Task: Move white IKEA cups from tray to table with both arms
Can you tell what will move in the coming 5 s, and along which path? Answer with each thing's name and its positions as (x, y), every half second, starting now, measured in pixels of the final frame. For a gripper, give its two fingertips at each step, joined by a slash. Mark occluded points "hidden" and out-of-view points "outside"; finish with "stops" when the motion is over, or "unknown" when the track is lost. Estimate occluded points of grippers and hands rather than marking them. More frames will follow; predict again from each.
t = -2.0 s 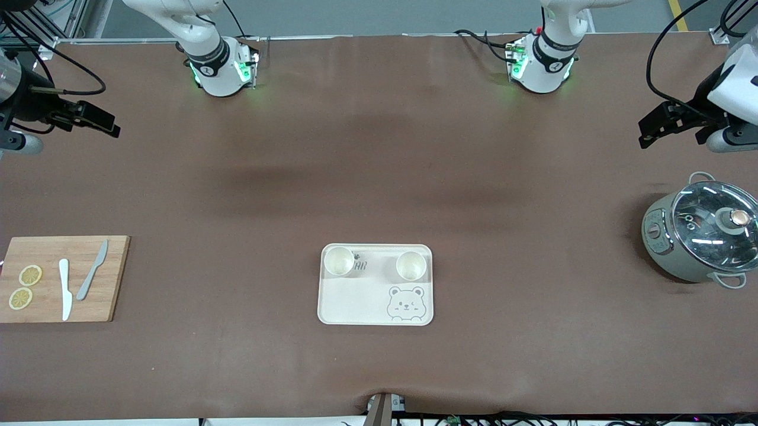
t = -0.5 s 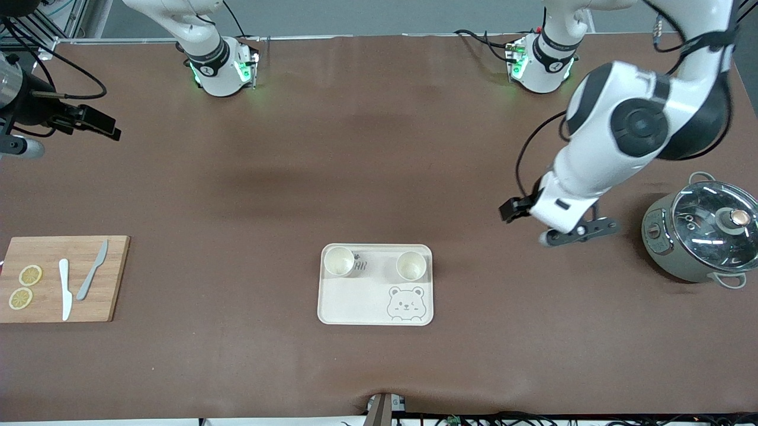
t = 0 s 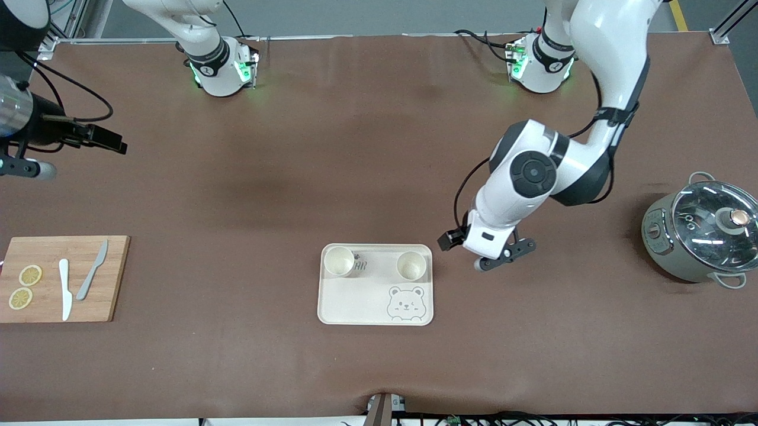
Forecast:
white cup: (340, 262) (340, 262) (340, 262) (340, 262) (340, 262) (340, 262) (340, 262) (340, 262) (338, 265) (316, 263) (262, 245)
white cup: (411, 265) (411, 265) (411, 265) (424, 268) (438, 272) (468, 272) (510, 266) (536, 256) (548, 249) stops
robot's left gripper: (446, 247)/(478, 233) (421, 256)/(443, 248) (411, 260)/(425, 255) (419, 262)/(420, 261) (430, 271)/(431, 270) (481, 272)/(482, 272) (529, 263)/(531, 263) (556, 251)/(557, 250) (557, 245)/(558, 244) (565, 252)/(580, 246) (593, 248)/(626, 237)
robot's right gripper: (83, 144)/(124, 149) (103, 172)/(142, 178) (121, 208)/(158, 213) (176, 215)/(211, 220) (242, 223)/(271, 237) (290, 233)/(313, 255) (308, 238)/(328, 261) (322, 241)/(335, 259) (334, 254)/(334, 255) (318, 256)/(319, 257) (252, 236)/(253, 236)

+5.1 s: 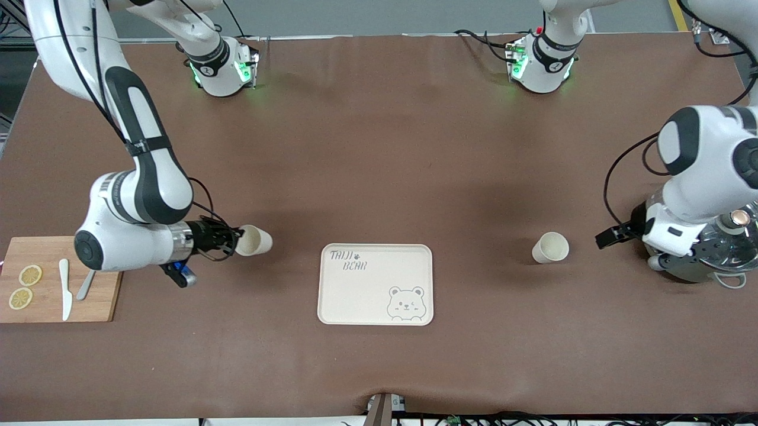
white cup: (253, 241) (196, 217) (165, 211) (170, 208) stops
robot's left gripper: (599, 246)/(633, 235) (637, 235)/(679, 228) (663, 204)/(712, 197) (665, 166)/(718, 160) (640, 144)/(693, 140) (642, 139)/(695, 135) (636, 140)/(688, 136) (636, 144)/(688, 140) stops
robot's right gripper: (244, 232)/(244, 233) (176, 208)/(177, 209) (149, 206)/(150, 206) (155, 202)/(158, 203) (144, 197)/(167, 204) (123, 194)/(155, 200) (124, 207)/(158, 211) (110, 203)/(149, 206) (98, 184)/(144, 183) (53, 145)/(106, 147) (51, 128)/(104, 128)

